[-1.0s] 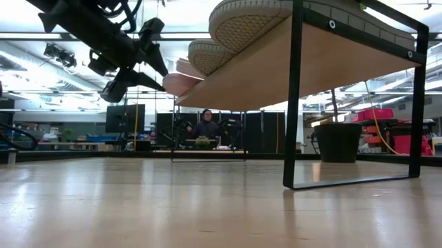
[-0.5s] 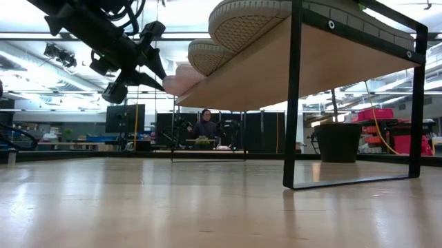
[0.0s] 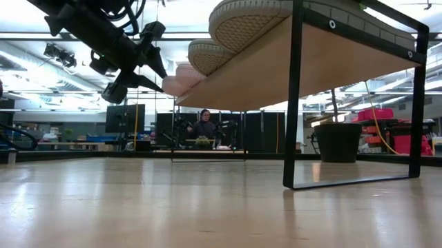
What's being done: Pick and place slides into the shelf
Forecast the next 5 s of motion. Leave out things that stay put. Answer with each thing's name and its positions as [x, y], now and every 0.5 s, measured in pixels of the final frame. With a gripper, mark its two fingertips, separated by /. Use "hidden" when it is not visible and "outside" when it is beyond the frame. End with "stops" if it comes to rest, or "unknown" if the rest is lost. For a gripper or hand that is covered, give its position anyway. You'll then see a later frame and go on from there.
robot's left gripper: [163, 90]/[169, 80] [149, 75]/[159, 58] outside outside outside [109, 15]/[109, 15] [115, 43]/[114, 43] [116, 53]/[114, 47] stops
robot's right gripper: [272, 1]/[275, 11] [280, 6]/[281, 16] [275, 8]/[276, 16] [275, 16]/[276, 17] [274, 21]/[274, 21] [274, 21]/[274, 21] [305, 21]/[305, 22] [341, 22]/[341, 22] [363, 27]/[363, 27] [359, 24]/[359, 24] [354, 41]/[354, 41]

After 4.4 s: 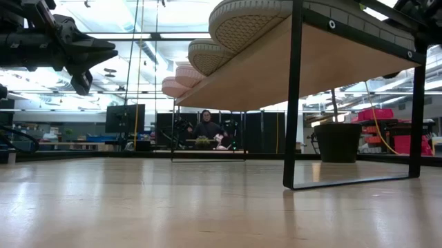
robot's right gripper: [362, 25]/[362, 25] [354, 39]/[354, 39] [351, 51]/[351, 51] stops

